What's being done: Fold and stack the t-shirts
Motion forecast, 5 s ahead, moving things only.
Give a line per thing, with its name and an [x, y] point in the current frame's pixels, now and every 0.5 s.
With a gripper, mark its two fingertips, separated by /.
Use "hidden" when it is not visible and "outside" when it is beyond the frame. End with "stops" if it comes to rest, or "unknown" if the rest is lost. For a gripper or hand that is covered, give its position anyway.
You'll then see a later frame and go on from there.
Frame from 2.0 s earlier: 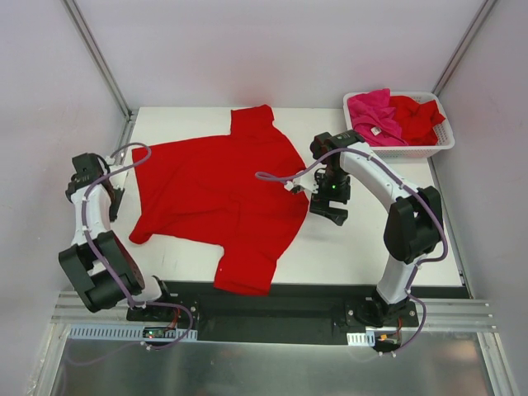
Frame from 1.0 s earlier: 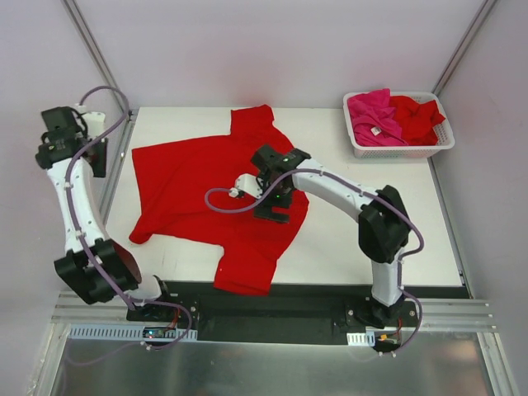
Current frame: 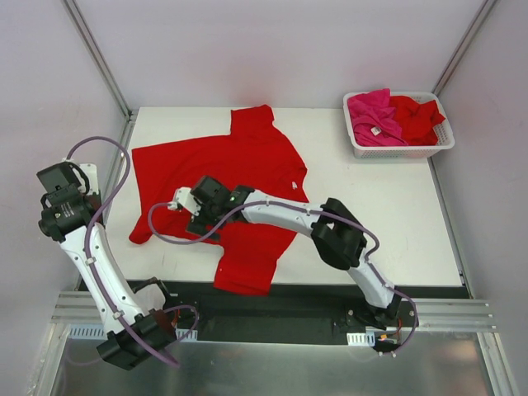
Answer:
red t-shirt: [225, 196] [225, 196] [222, 200] [219, 207] [219, 207] [219, 207] [220, 207] [220, 207] [222, 203] [222, 197] [219, 196]
robot's left gripper: [79, 229]/[91, 228] [84, 229]/[96, 228] [87, 236]/[99, 234] [87, 235]/[99, 233] [92, 232]/[104, 230] [116, 184]/[126, 185] [146, 193]/[153, 194] [152, 184]/[158, 185] [159, 162]/[165, 166] [152, 150]/[157, 154] [136, 142]/[145, 145]
robot's right gripper: [209, 234]/[216, 208] [203, 254]/[208, 229] [207, 275]/[203, 251] [234, 276]/[225, 256] [238, 244]/[240, 222] [284, 208]/[291, 184] [308, 181]/[313, 151] [308, 187]/[314, 156] [315, 194]/[322, 162] stops

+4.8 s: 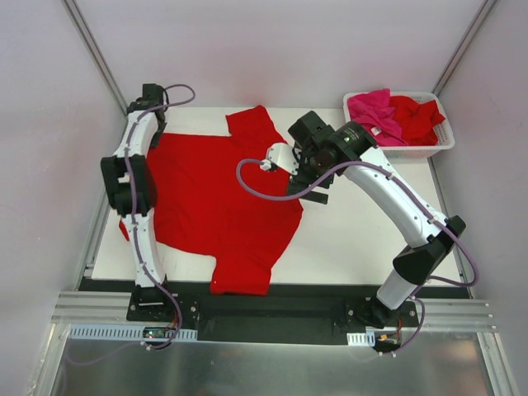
red t-shirt: [219, 196] [219, 196] [219, 196] [225, 194] [230, 193] [235, 191] [238, 187] [238, 186] [238, 186] [241, 183] [243, 182]
robot's left gripper: [138, 144]/[145, 147] [116, 176]/[125, 178] [100, 200]/[110, 203] [99, 215]/[109, 217] [98, 217]/[108, 219] [100, 216]/[111, 217] [100, 213]/[111, 214] [99, 212]/[110, 213] [99, 216]/[110, 217] [101, 221]/[112, 222] [102, 221]/[112, 222]
robot's right gripper: [316, 197]/[321, 166] [291, 185]/[298, 159] [262, 211]/[269, 187] [244, 206]/[253, 184] [252, 202]/[264, 185] [276, 189]/[286, 168] [284, 180]/[293, 159] [295, 160]/[306, 139] [298, 162]/[306, 139] [303, 149]/[306, 125] [308, 142]/[311, 120]

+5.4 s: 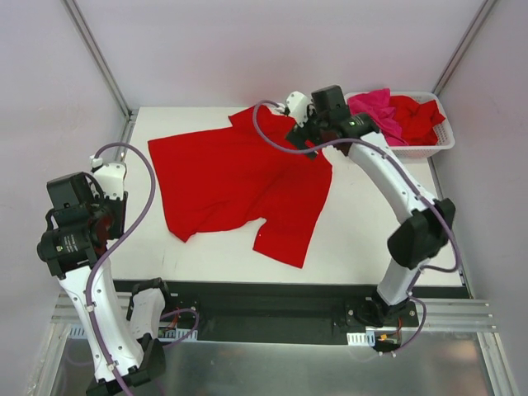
red t-shirt: [244, 181] [244, 181] [245, 182] [246, 184] [251, 188] [261, 196] [261, 196] [261, 196] [261, 196] [258, 196] [249, 192]
robot's left gripper: [108, 220]/[119, 221] [107, 222]/[118, 223] [100, 213]/[111, 215] [99, 213]/[110, 214] [98, 213]/[110, 214] [101, 213]/[113, 214] [129, 197]/[138, 198] [165, 189]/[171, 192] [176, 188]/[181, 190] [168, 175]/[173, 177] [157, 165]/[162, 168]
robot's right gripper: [305, 150]/[322, 126] [301, 207]/[318, 189] [295, 199]/[312, 182] [302, 215]/[317, 197] [315, 229]/[327, 209] [330, 238]/[339, 216] [325, 196]/[336, 171] [349, 163]/[364, 134] [357, 171]/[373, 142] [356, 178]/[373, 148] [354, 180]/[370, 151]

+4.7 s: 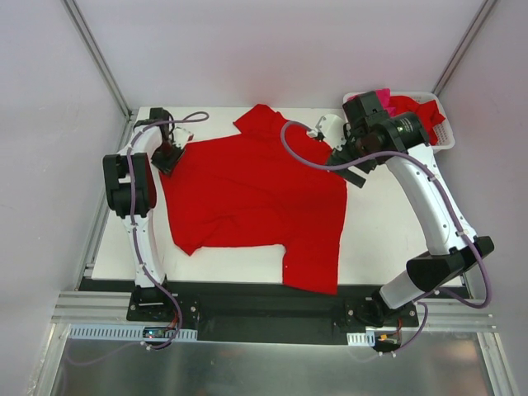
red t-shirt: [257, 196] [245, 191] stops
robot's left gripper: [164, 172]/[169, 175] [154, 160]/[159, 164] [145, 153]/[153, 157] [142, 210]/[150, 216] [151, 244]/[157, 250] [161, 224]/[165, 232] [159, 217]/[162, 234] [162, 223]/[163, 239] [163, 234]/[164, 235] [157, 229]/[157, 229] [149, 234]/[148, 235]
robot's right gripper: [355, 178]/[372, 149] [354, 182]/[370, 153] [354, 193]/[368, 164] [346, 193]/[357, 165] [344, 200]/[353, 172] [349, 208]/[358, 180] [353, 212]/[362, 184] stops

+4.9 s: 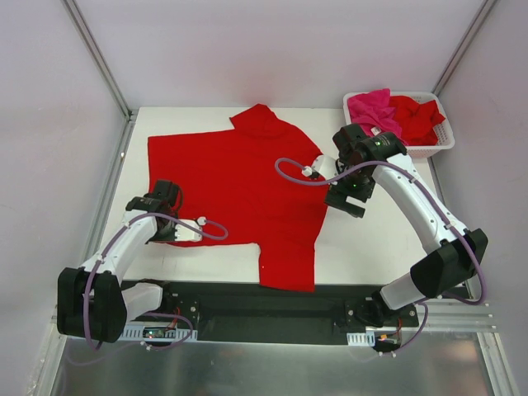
red t-shirt: [242, 191] [240, 193] [238, 195] [238, 195] [238, 195] [238, 195] [248, 197] [258, 199] [266, 201] [266, 201] [261, 197]
robot's left gripper: [149, 234]/[149, 235] [143, 232]/[142, 234] [136, 226]/[134, 245] [156, 185]/[166, 198] [161, 158]/[176, 166] [158, 169]/[173, 178] [149, 168]/[163, 179] [150, 166]/[165, 177] [185, 131]/[197, 144] [211, 162]/[218, 172] [206, 143]/[211, 154]
robot's right gripper: [355, 215]/[364, 187] [355, 219]/[364, 192] [355, 219]/[364, 192] [353, 211]/[363, 183] [309, 158]/[320, 134] [301, 176]/[308, 153] [310, 184]/[315, 162] [338, 203]/[342, 182] [337, 157]/[345, 129] [342, 177]/[350, 150] [343, 184]/[351, 158]

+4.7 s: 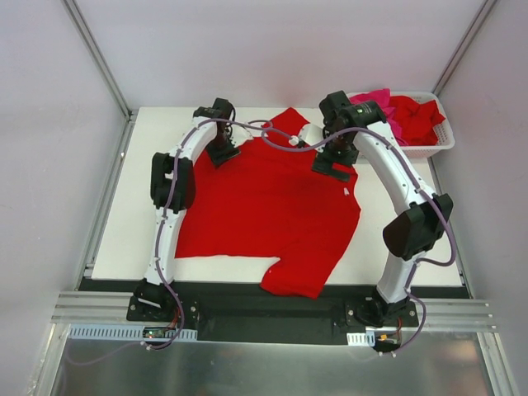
red t-shirt: [266, 201] [259, 195] [251, 189] [251, 189] [251, 189] [256, 185] [260, 181] stops
robot's left gripper: [211, 156]/[217, 167] [201, 135]/[206, 146] [188, 119]/[196, 134] [145, 122]/[161, 138] [127, 129]/[144, 144] [126, 132]/[143, 148] [126, 134]/[143, 150] [143, 142]/[158, 158] [163, 178]/[176, 194] [164, 209]/[170, 227] [157, 215]/[162, 234]
robot's right gripper: [342, 180]/[351, 153] [342, 185]/[351, 159] [339, 168]/[349, 140] [314, 170]/[321, 147] [311, 168]/[316, 145] [316, 162]/[317, 138] [320, 146]/[318, 123] [316, 123]/[325, 96] [338, 203]/[342, 175] [346, 238]/[345, 207] [336, 241]/[328, 209]

